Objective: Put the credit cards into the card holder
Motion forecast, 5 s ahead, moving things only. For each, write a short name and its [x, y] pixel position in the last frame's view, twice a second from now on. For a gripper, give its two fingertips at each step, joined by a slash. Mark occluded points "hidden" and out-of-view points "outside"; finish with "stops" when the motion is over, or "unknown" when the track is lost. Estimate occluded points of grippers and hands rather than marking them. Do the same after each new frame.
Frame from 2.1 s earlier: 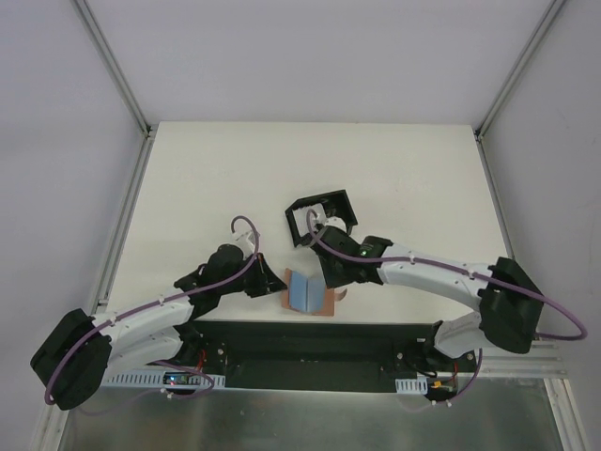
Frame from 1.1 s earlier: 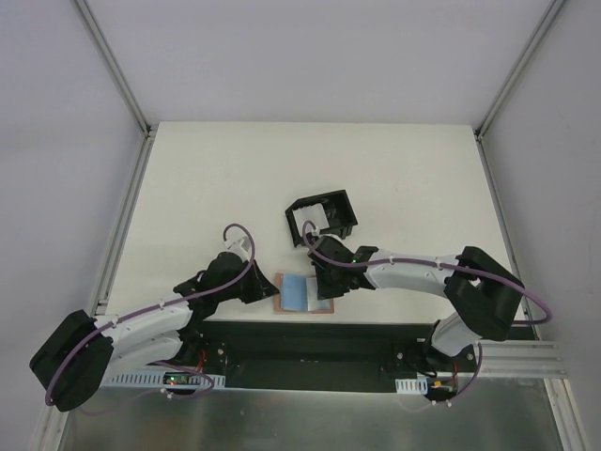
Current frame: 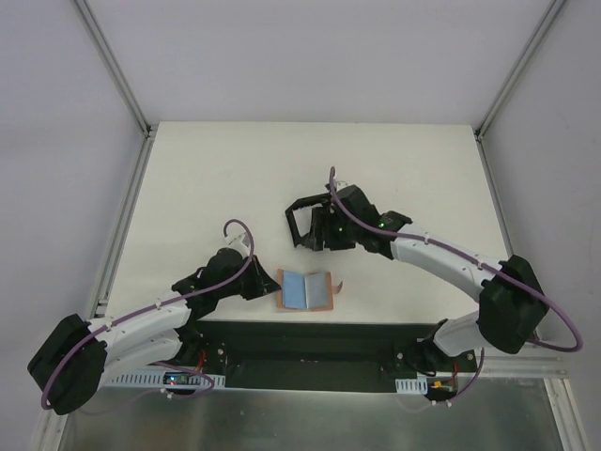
black card tray: [321, 218] [321, 218] [321, 218] [321, 218] [319, 219] [314, 220] [312, 221] [306, 223] stops
black credit card: hidden hidden hidden hidden hidden hidden hidden [322, 214] [320, 226] [317, 244] [310, 292]
robot's right gripper: [308, 244]/[327, 243] [309, 205]/[334, 204] [305, 213]/[329, 213] [303, 215]/[326, 216] [304, 216]/[322, 217] [308, 217]/[319, 217] [313, 216]/[317, 217] [319, 216]/[319, 216] [324, 200]/[324, 200] [312, 244]/[312, 244] [310, 285]/[310, 285]

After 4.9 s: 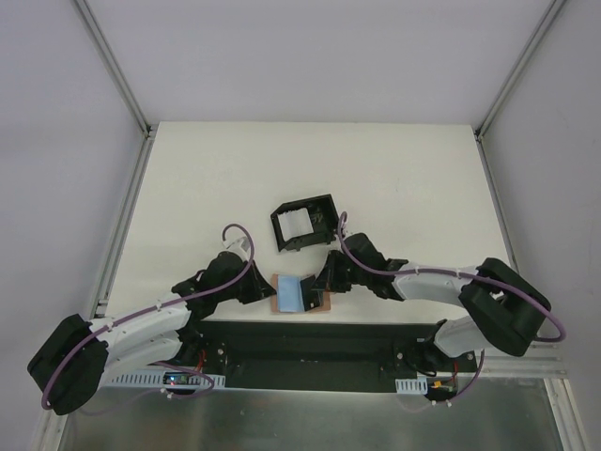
black credit card: [311, 292] [303, 288] [305, 289] [305, 291] [304, 292] [307, 292] [300, 293] [299, 294] [293, 294] [289, 294] [287, 294]
robot's right gripper: [311, 286]/[311, 286] [305, 281]/[305, 281] [307, 282]/[307, 282] [307, 285]/[307, 285] [305, 286]/[305, 286] [309, 287]/[309, 287] [302, 287]/[302, 287] [303, 287]/[310, 289] [293, 291]/[300, 292] [296, 291]/[299, 291] [291, 289]/[294, 289]

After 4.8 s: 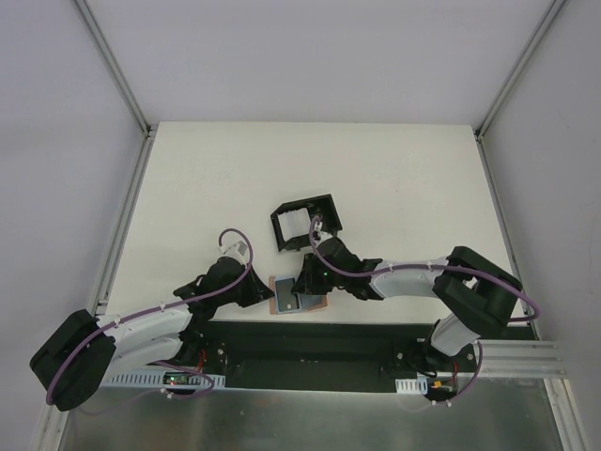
black credit card: [286, 294] [288, 293] [290, 292] [291, 292] [291, 292] [294, 292] [299, 292] hidden hidden [313, 290] [312, 287]
robot's right gripper: [292, 290]/[295, 290] [292, 289]/[301, 289] [277, 287]/[295, 282] [284, 293]/[302, 287] [282, 294]/[300, 288] [285, 294]/[302, 287] [293, 291]/[309, 284] [300, 285]/[306, 283] [315, 287]/[320, 286] [319, 270]/[332, 267] [302, 224]/[324, 222]

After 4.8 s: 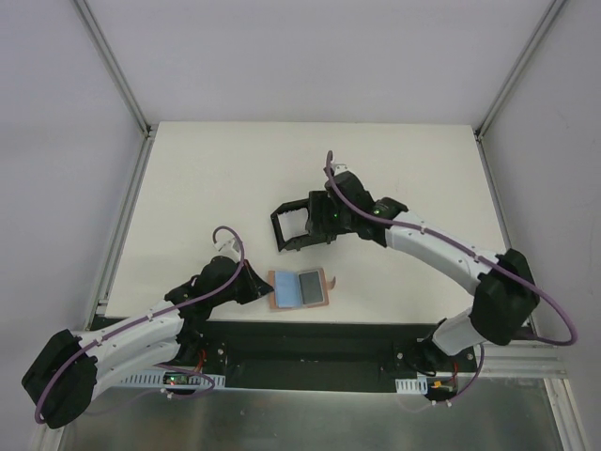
black credit card: hidden hidden hidden hidden [309, 216] [313, 210] [315, 214] [310, 246] [304, 278] [300, 289] [301, 289]
robot's right gripper: [308, 227]/[330, 225] [295, 220]/[317, 220] [292, 223]/[312, 222] [297, 218]/[308, 218] [305, 216]/[306, 216] [314, 208]/[314, 208] [327, 220]/[327, 220] [309, 284]/[309, 284] stops

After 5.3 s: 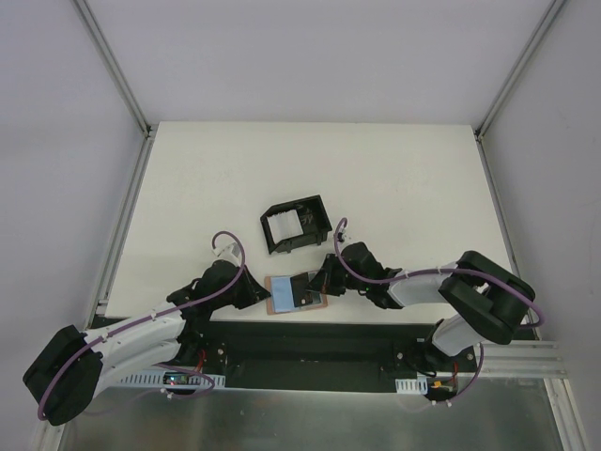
black credit card: [301, 289] [303, 289] [299, 290] [290, 292] stops
robot's right gripper: [306, 286]/[306, 286] [307, 286]/[307, 286] [303, 288]/[303, 288] [294, 290]/[294, 290] [295, 288]/[303, 289] [290, 288]/[297, 289] [295, 289]/[296, 289] [295, 289]/[296, 289] [290, 286]/[297, 285] [291, 285]/[292, 285] [292, 282]/[301, 280]

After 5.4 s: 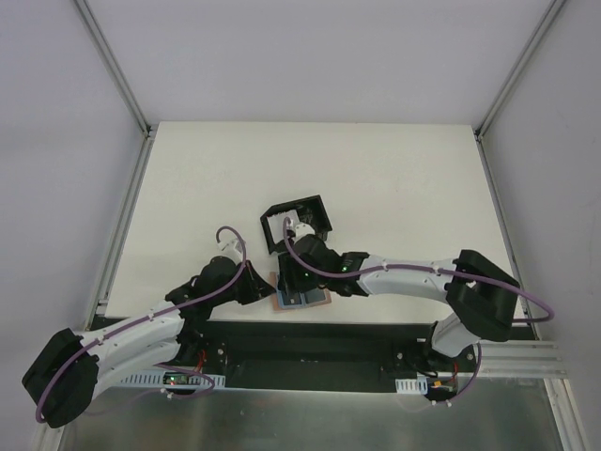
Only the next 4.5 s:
robot's right gripper: [280, 286]/[294, 280] [282, 291]/[296, 285] [288, 288]/[300, 283] [296, 283]/[311, 276] [296, 284]/[314, 277] [294, 287]/[315, 278] [304, 295]/[326, 289] [295, 292]/[318, 284] [296, 295]/[320, 288] [286, 293]/[307, 289]

